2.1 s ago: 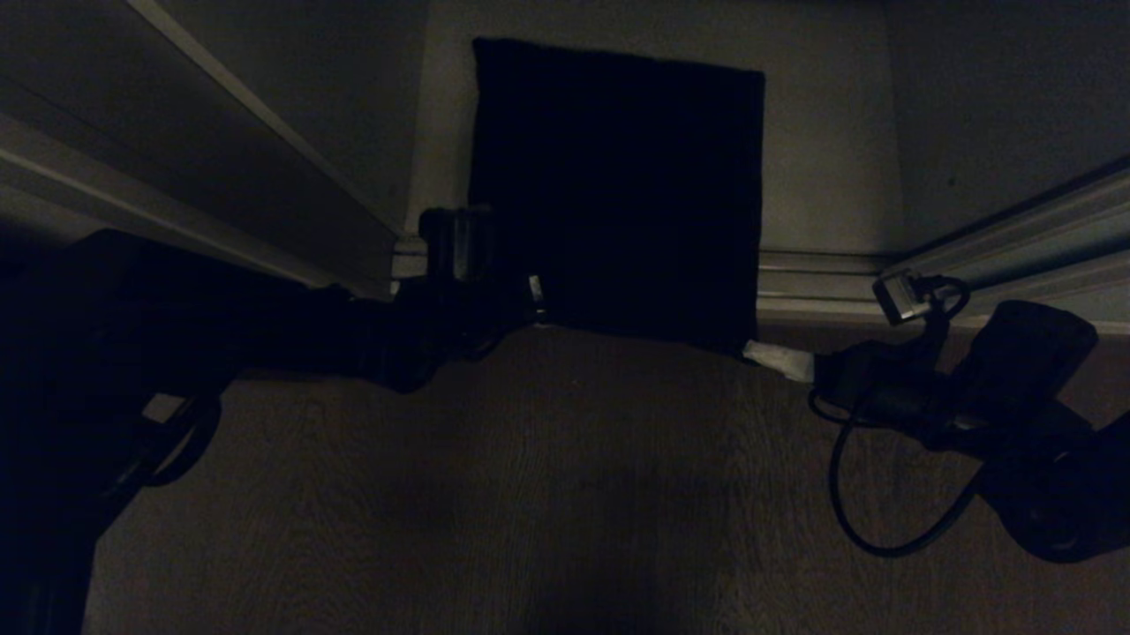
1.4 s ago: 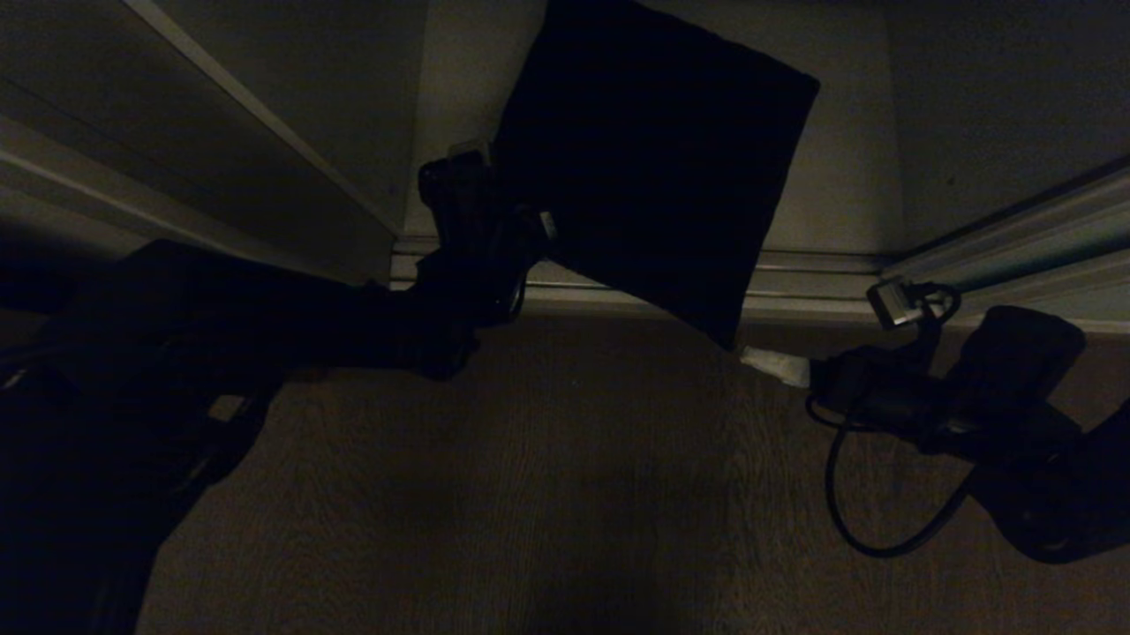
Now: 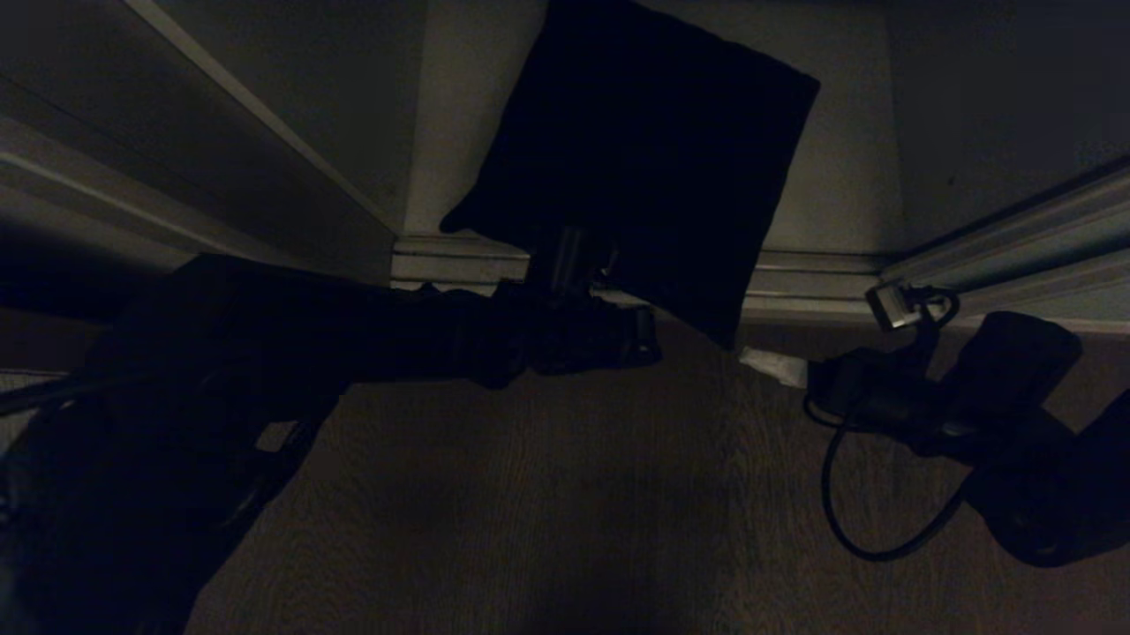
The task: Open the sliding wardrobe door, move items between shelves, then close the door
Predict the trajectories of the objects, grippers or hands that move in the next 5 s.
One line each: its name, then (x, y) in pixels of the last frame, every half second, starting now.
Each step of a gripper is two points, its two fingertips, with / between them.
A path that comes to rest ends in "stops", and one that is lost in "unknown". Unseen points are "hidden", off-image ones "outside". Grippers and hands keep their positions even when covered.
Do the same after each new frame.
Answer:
dark navy cushion: (639, 157) (639, 154) (637, 139) (636, 122) (636, 122) (636, 122) (636, 122) (636, 122) (636, 122) (637, 115) (636, 110)
robot's left gripper: (647, 341)/(649, 341) (642, 293)/(643, 293) (649, 254)/(650, 254) (646, 247)/(647, 247) (668, 259)/(669, 259) (536, 265)/(537, 265) (404, 287)/(405, 287) (435, 316)/(436, 316) (433, 307)/(434, 306) (435, 318)/(436, 318) (452, 331)/(453, 331)
robot's right gripper: (758, 355)/(758, 355) (756, 358)/(756, 358) (754, 361)/(754, 361) (736, 379)/(736, 379) (731, 388)/(731, 388) (713, 382)/(713, 382) (689, 380)/(690, 380) (668, 356)/(669, 356) (693, 315)/(694, 315) (714, 273)/(715, 274) (729, 256)/(730, 257)

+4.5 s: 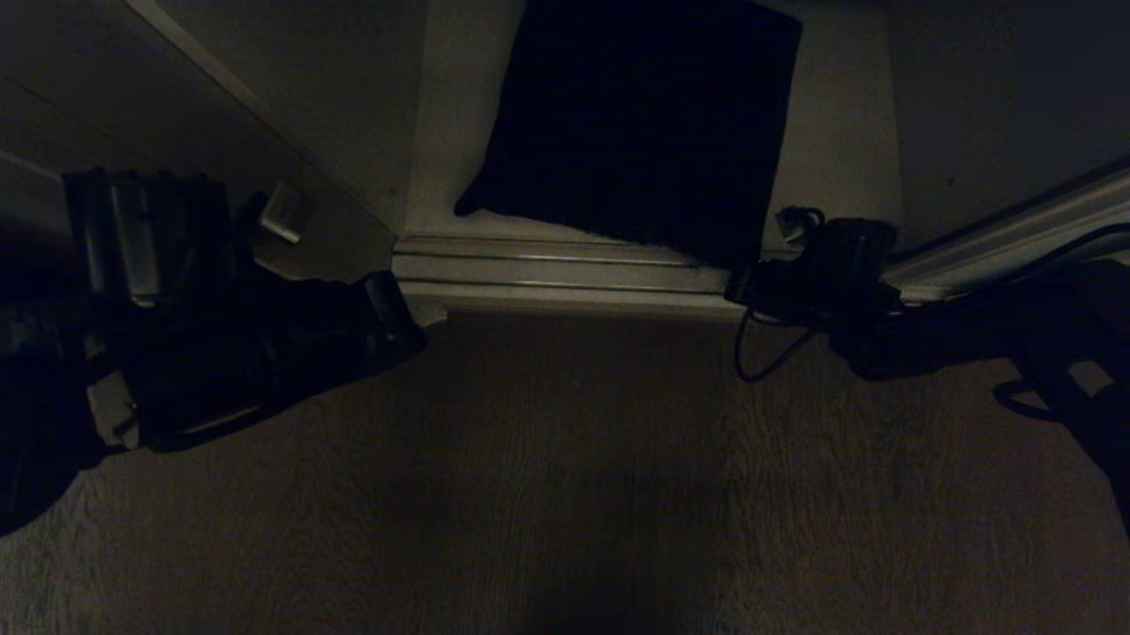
robot's left gripper: (436, 320)/(437, 319) (452, 331)/(453, 331) (478, 381)/(480, 381) (471, 455)/(472, 456) (312, 498)/(314, 498) (130, 517)/(132, 517) outside outside outside outside outside
robot's right gripper: (715, 271)/(715, 271) (730, 260)/(730, 260) (718, 319)/(719, 319) (749, 415)/(750, 415) (839, 510)/(840, 509) (1064, 629)/(1064, 628) outside outside outside outside outside

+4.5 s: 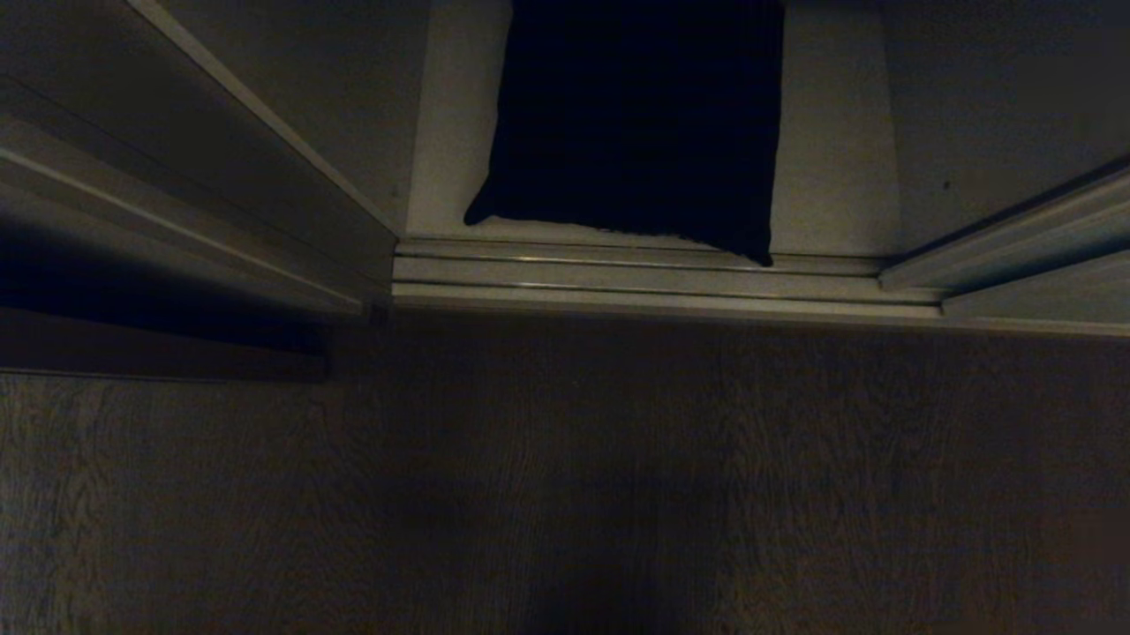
dark navy cushion: (636, 109) (636, 109) (636, 109) (636, 109) (636, 109) (636, 109) (635, 113) (632, 139) (625, 184) (620, 226) (618, 258)
pale green sliding wardrobe door: (1066, 295) (1066, 295) (1066, 295) (1066, 295) (1066, 295) (1066, 295) (1065, 296) (1060, 304) (1052, 319) (1045, 330) (1041, 338)

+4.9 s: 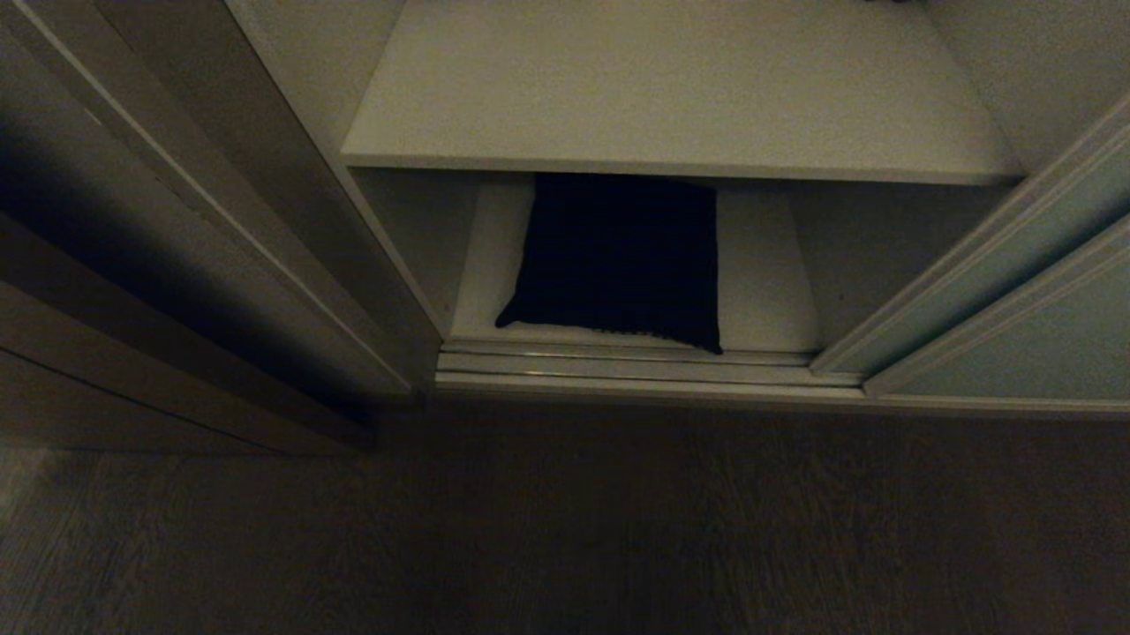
dark navy cushion: (618, 252) (617, 274) (615, 296) (614, 312) (614, 316) (615, 318) (616, 325) (618, 333) stops
pale green sliding wardrobe door: (1042, 337) (1039, 340) (1036, 343) (1034, 346) (1033, 347) (1034, 354) (1036, 375) (1039, 395) stops

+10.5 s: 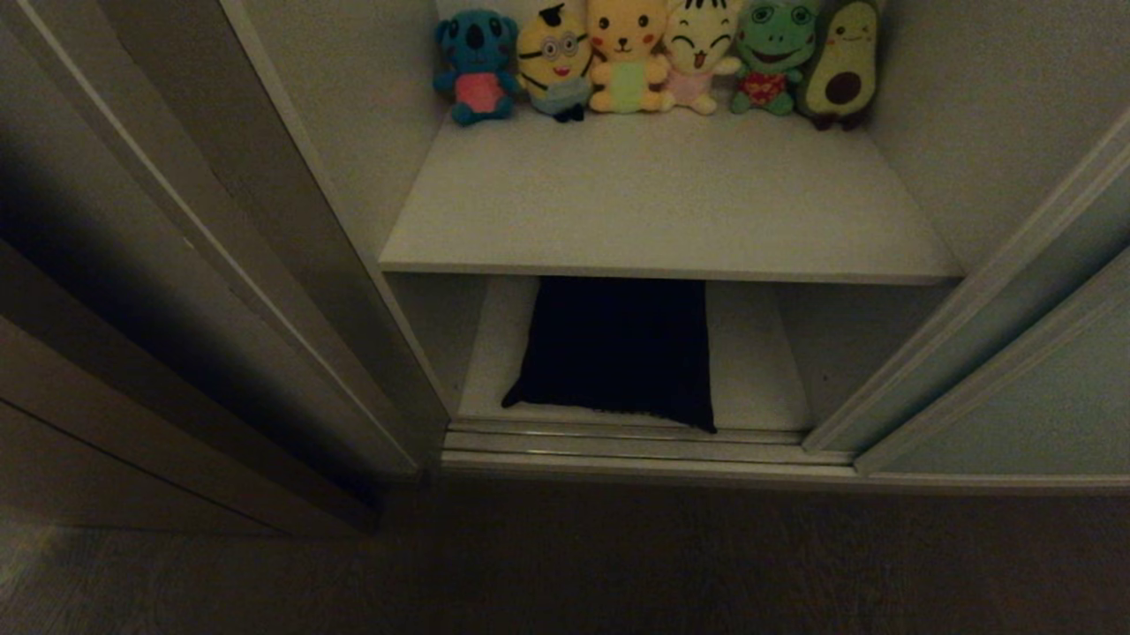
pale green sliding wardrobe door: (1038, 399) (1043, 404) (1026, 376) (1001, 330) (969, 287) (939, 259) (909, 243) (887, 235) (875, 232) stops

